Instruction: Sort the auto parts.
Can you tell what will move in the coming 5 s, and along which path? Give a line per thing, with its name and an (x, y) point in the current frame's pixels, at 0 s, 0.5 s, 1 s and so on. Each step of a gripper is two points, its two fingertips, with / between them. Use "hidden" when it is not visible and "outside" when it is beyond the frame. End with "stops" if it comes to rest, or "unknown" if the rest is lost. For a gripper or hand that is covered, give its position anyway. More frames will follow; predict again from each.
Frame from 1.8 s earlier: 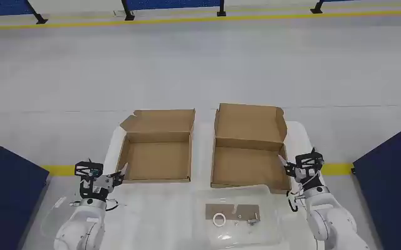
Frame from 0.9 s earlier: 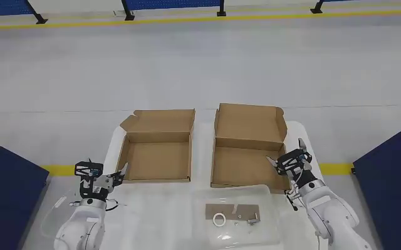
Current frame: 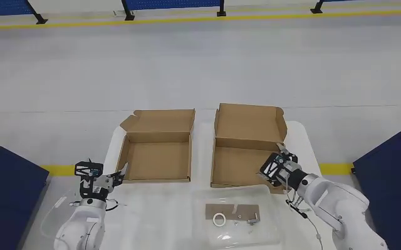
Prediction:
robot's right gripper: (256, 175)/(280, 144) (257, 180)/(279, 147) (255, 198)/(265, 158) (252, 204)/(258, 164) (251, 209)/(253, 169) (250, 215)/(248, 173) (257, 223)/(251, 180) (261, 227)/(252, 184) (256, 236)/(246, 193) (256, 239)/(247, 197) (257, 240)/(248, 199)

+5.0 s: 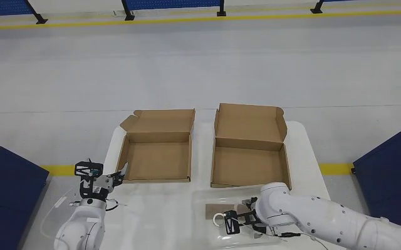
robot's right gripper: (257, 240)/(248, 199) (257, 241)/(248, 201) (258, 242)/(249, 202) (256, 240)/(248, 204) (253, 230)/(249, 212) (253, 227)/(249, 209) (251, 221)/(250, 215) (250, 221)/(249, 216) (249, 219)/(248, 213) (249, 217)/(248, 211) (243, 216)/(242, 210)

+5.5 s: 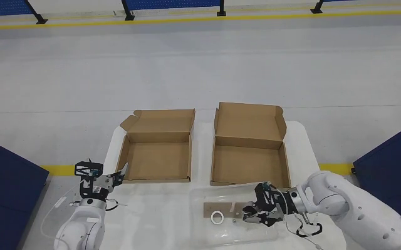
L-shaped metal part: (246, 216) (240, 215) (236, 211) (236, 205) (241, 206) (244, 204) (272, 197) (306, 187) (328, 177) (305, 169) (311, 169)
robot's right gripper: (244, 220)/(243, 214) (240, 223)/(239, 218) (238, 211)/(236, 207) (237, 206)/(234, 203) (246, 208)/(240, 204) (253, 206)/(245, 202) (278, 197)/(266, 193) (340, 183)/(321, 182) (343, 170)/(323, 171) (321, 159)/(303, 159) (301, 170)/(285, 168)

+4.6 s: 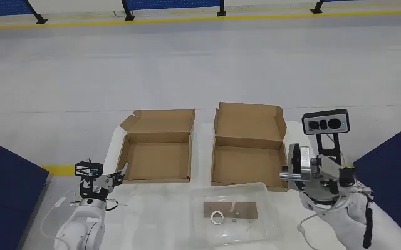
L-shaped metal part: (300, 168) (314, 169) (317, 171) (315, 174) (327, 172) (323, 172) (298, 176) (284, 168) (277, 154) (274, 156) (271, 157)
robot's right gripper: (315, 162)/(298, 162) (313, 168)/(296, 167) (374, 151)/(352, 153) (332, 170)/(312, 169) (348, 165)/(326, 165) (332, 167)/(312, 165) (304, 171)/(292, 168) (300, 176)/(290, 172) (275, 152)/(275, 150) (271, 155)/(273, 152) (267, 154)/(271, 153)

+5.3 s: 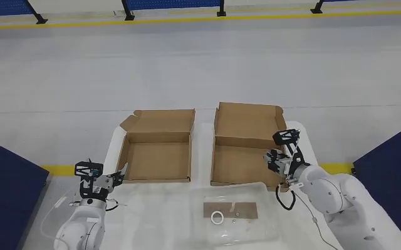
robot's right gripper: (264, 156)/(268, 155) (263, 157)/(268, 156) (260, 153)/(265, 153) (259, 154)/(263, 154) (265, 161)/(270, 161) (265, 164)/(270, 164) (265, 165)/(269, 165) (261, 164)/(271, 165) (250, 160)/(283, 161) (249, 159)/(283, 159) (244, 167)/(275, 155)

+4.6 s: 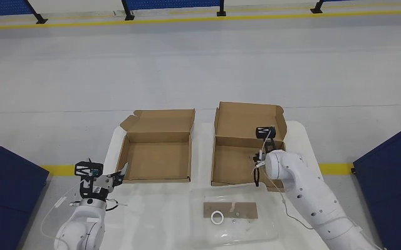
robot's right gripper: (248, 157)/(282, 157) (244, 166)/(275, 155) (234, 184)/(260, 159) (235, 206)/(254, 172) (236, 224)/(248, 186) (237, 229)/(246, 190) (236, 232)/(243, 193) (236, 231)/(243, 195) (237, 220)/(240, 206) (237, 218)/(238, 210) (236, 218)/(237, 211)

